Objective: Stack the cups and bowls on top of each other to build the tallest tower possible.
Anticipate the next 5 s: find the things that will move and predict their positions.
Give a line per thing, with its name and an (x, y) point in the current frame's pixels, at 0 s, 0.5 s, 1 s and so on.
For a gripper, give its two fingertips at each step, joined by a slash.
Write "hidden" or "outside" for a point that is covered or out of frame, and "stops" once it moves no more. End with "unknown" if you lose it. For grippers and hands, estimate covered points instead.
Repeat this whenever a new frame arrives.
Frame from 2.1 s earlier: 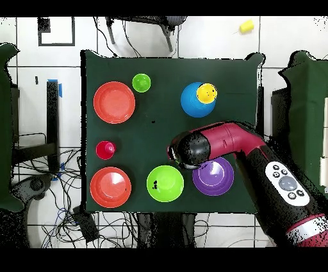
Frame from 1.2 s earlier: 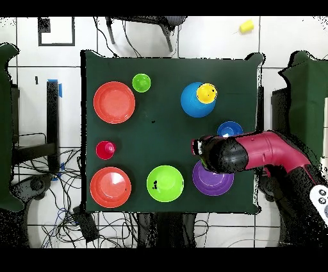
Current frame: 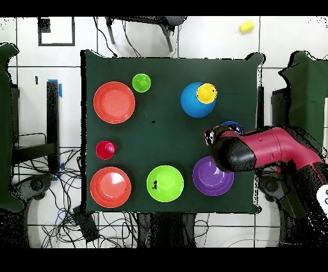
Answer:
gripper: (213, 130)/(224, 127) (218, 124)/(228, 122) (211, 125)/(222, 123) (205, 128)/(215, 126) (206, 134)/(216, 132) (206, 137)/(216, 135) (210, 138)/(219, 135) (217, 136)/(227, 133) (216, 136)/(226, 134) stops

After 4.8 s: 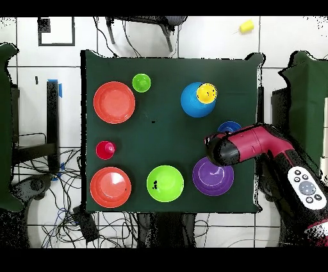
dark blue cup: (230, 133) (231, 133) (232, 133) (233, 132) (237, 130) (252, 123) (247, 109) (228, 89) (218, 79) (217, 79) (217, 84)
gripper: (213, 138)/(223, 135) (219, 138)/(228, 134) (219, 139)/(226, 135) (222, 137)/(222, 137) (224, 136)/(224, 136) (238, 129)/(238, 129) (237, 117)/(237, 117) (212, 92)/(212, 92) (203, 83)/(203, 83) (204, 84)/(204, 84) (204, 88)/(204, 88)

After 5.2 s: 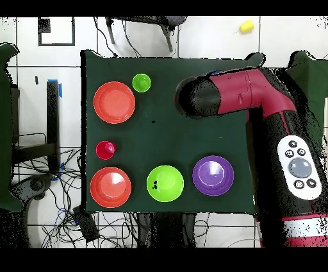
dark blue cup: (216, 86) hidden hidden hidden (211, 84) (211, 84) (212, 85) hidden hidden (211, 85) (210, 83)

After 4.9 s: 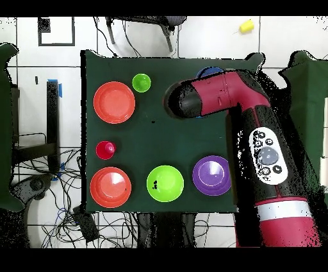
dark blue cup: (211, 83) (209, 83) (208, 86) (208, 89) hidden hidden hidden (212, 94) (212, 92) stops
gripper: (199, 88)/(199, 88) (197, 88)/(197, 88) (196, 90)/(196, 90) (198, 96)/(198, 96) (200, 98)/(200, 98) (203, 100)/(203, 100) (203, 100)/(203, 100) (203, 99)/(203, 99) (202, 97)/(202, 97) (200, 97)/(200, 97) (197, 96)/(197, 96)

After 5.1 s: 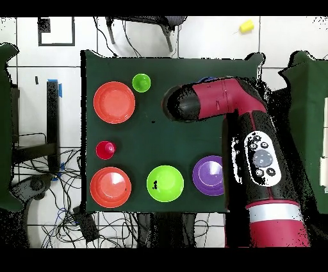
dark blue cup: (210, 91) (206, 91) (204, 91) hidden hidden hidden hidden (214, 90) (213, 86) (211, 86) (210, 88)
gripper: (197, 96)/(197, 96) (195, 96)/(195, 96) (192, 96)/(192, 96) (193, 98)/(193, 98) (194, 99)/(194, 99) (197, 100)/(197, 100) (203, 102)/(203, 102) (202, 95)/(202, 95) (201, 91)/(201, 91) (199, 90)/(199, 90) (196, 91)/(200, 90)

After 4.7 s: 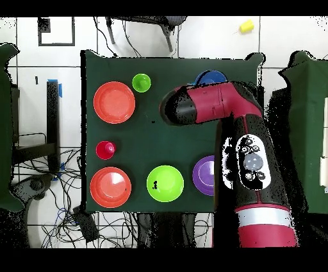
gripper: (198, 90)/(198, 90) (193, 94)/(204, 91) (195, 99)/(206, 97) (193, 99)/(204, 96) (192, 99)/(204, 97) (173, 82)/(186, 81) (156, 80)/(169, 79) (149, 86)/(162, 86) (149, 82)/(162, 82) (156, 84)/(168, 84) (158, 78)/(170, 78)

